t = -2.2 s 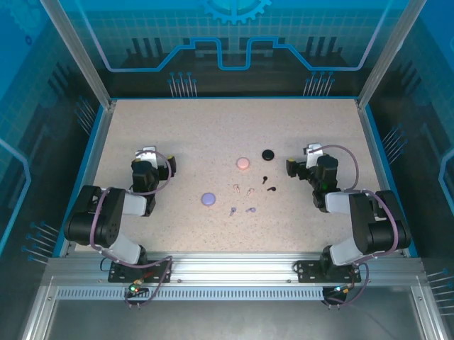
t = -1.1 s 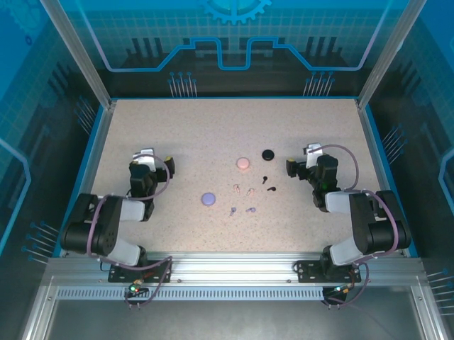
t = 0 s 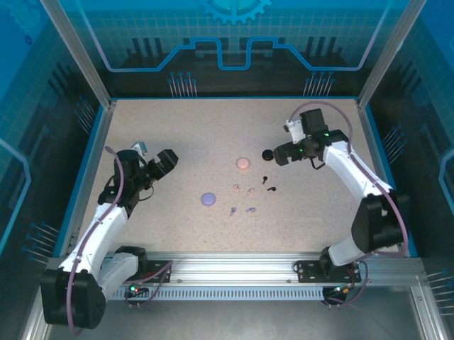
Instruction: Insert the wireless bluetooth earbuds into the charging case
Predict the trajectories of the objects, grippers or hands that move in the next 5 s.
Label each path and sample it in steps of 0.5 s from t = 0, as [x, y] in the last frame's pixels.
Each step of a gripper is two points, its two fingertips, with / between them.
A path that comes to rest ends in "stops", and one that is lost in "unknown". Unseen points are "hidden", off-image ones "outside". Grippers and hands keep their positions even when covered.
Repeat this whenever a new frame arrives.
black round charging case: [268, 155] [268, 155] [268, 155] [268, 155] [268, 155] [268, 155] hidden [266, 167] [263, 171] [261, 174] [260, 174]
robot's left gripper: [158, 168]/[174, 156] [159, 171]/[175, 158] [159, 170]/[175, 157] [159, 172]/[175, 158] [159, 172]/[175, 158] [159, 172]/[175, 158] [162, 171]/[178, 158] [196, 161]/[209, 153] [235, 162]/[247, 161] [251, 173]/[261, 173] [255, 176]/[262, 176]
robot's right gripper: [279, 156]/[302, 148] [263, 158]/[279, 148] [259, 160]/[273, 150] [259, 159]/[271, 151] [260, 160]/[270, 152] [261, 162]/[270, 155] [264, 163]/[271, 156] [265, 159]/[273, 152] [258, 178]/[266, 167] stops

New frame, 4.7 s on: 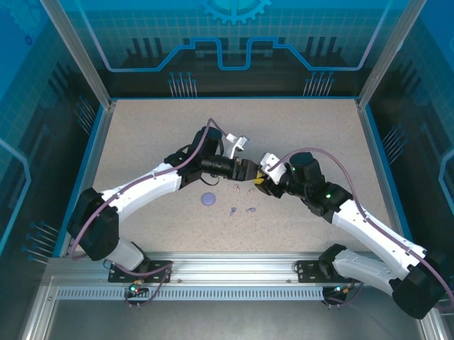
black round charging case: [260, 174] [260, 173] [259, 172] [258, 171] [249, 170] [243, 170] [244, 171] [244, 172] [245, 171] [245, 169] [246, 167]
robot's left gripper: [254, 174]/[262, 175] [256, 176]/[262, 176] [256, 176]/[259, 176] [254, 172]/[257, 173] [243, 172]/[246, 175] [239, 171]/[241, 174] [240, 171]/[242, 175] [240, 170]/[244, 177] [243, 174]/[245, 178] [242, 176]/[244, 179] [245, 167]/[246, 172]
robot's right gripper: [257, 178]/[264, 167] [255, 178]/[263, 167] [254, 178]/[261, 166] [253, 182]/[267, 159] [258, 186]/[268, 164] [251, 182]/[252, 164] [247, 178]/[247, 170] [248, 179]/[248, 174] [248, 181]/[248, 173] [255, 188]/[258, 168] [253, 183]/[260, 159]

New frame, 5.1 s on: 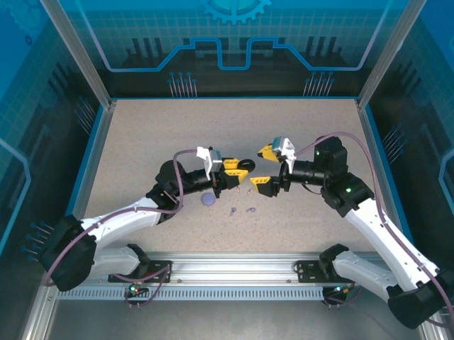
black round charging case: [246, 166] [247, 166] [247, 164] [245, 165] [240, 167] [238, 167] stops
robot's left gripper: [245, 167]/[247, 171] [246, 168]/[247, 172] [246, 168]/[247, 173] [244, 170]/[245, 175] [239, 170]/[240, 174] [237, 170]/[238, 175] stops
robot's right gripper: [251, 179]/[259, 155] [249, 166]/[258, 147] [248, 159]/[258, 140] [256, 154]/[269, 136] [271, 160]/[290, 160] [270, 182]/[284, 184] [268, 184]/[281, 188] [269, 186]/[280, 188] [271, 189]/[281, 190] [272, 186]/[281, 187] [270, 188]/[277, 188]

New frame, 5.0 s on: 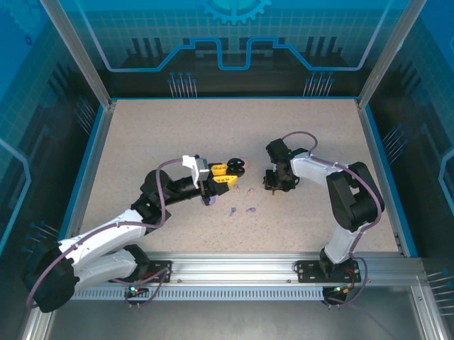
black round charging case: [236, 167] [235, 167] [235, 168] [243, 167] [249, 165] stops
robot's left gripper: [234, 171]/[236, 176] [234, 171]/[235, 176] [233, 172]/[235, 177] [241, 172]/[242, 176] [249, 167]/[251, 171] stops
robot's right gripper: [270, 188]/[277, 188] [271, 189]/[277, 189] [271, 186]/[276, 187] [278, 160]/[284, 160] [267, 158]/[273, 157] [259, 154]/[265, 154] [257, 154]/[262, 153] [255, 155]/[261, 154] [255, 157]/[260, 156] [254, 160]/[260, 159] [252, 161]/[267, 158]

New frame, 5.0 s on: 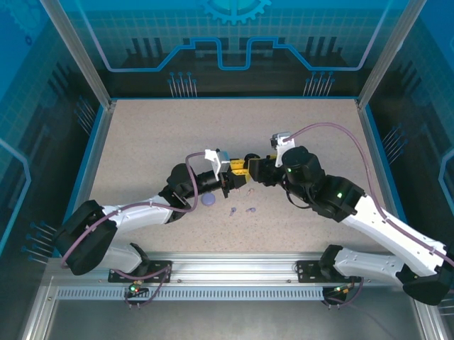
black round charging case: [251, 163] [245, 161] [237, 158] [235, 160] stops
black earbud: hidden [249, 163] [242, 161] [240, 163] stops
robot's left gripper: [250, 166]/[252, 170] [246, 164]/[248, 169] [235, 162]/[237, 167] [234, 164]/[236, 168] stops
robot's right gripper: [252, 161]/[267, 158] [280, 148]/[301, 148] [270, 177]/[284, 179] [261, 174]/[271, 175] [261, 177]/[270, 177] [261, 178]/[269, 178] [263, 178]/[268, 178] [261, 180]/[266, 180] [263, 185]/[270, 183] stops

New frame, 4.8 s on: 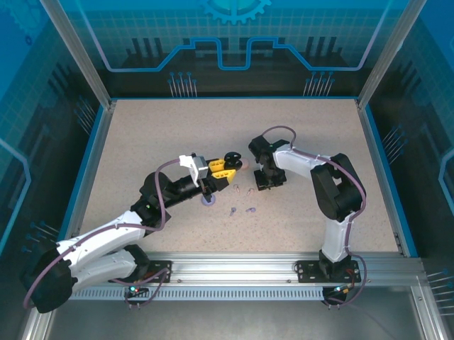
black round charging case: [233, 161] [231, 161] [231, 161] [231, 161] [236, 161] [243, 162] stops
black earbud: [238, 164] [236, 164] [236, 164] [236, 164] [241, 164] [248, 165] hidden hidden hidden hidden hidden
robot's left gripper: [232, 165]/[234, 170] [230, 165]/[232, 169] [230, 165]/[232, 169] [230, 165]/[232, 169] [235, 166]/[237, 170] [244, 165]/[246, 169] stops
robot's right gripper: [263, 188]/[272, 186] [261, 185]/[269, 183] [261, 187]/[267, 186] [263, 187]/[267, 186] [267, 166]/[271, 165] [260, 160]/[263, 158] [244, 159]/[249, 157] [242, 156]/[247, 154] [241, 158]/[245, 155] [240, 160]/[244, 158] [243, 161]/[247, 158]

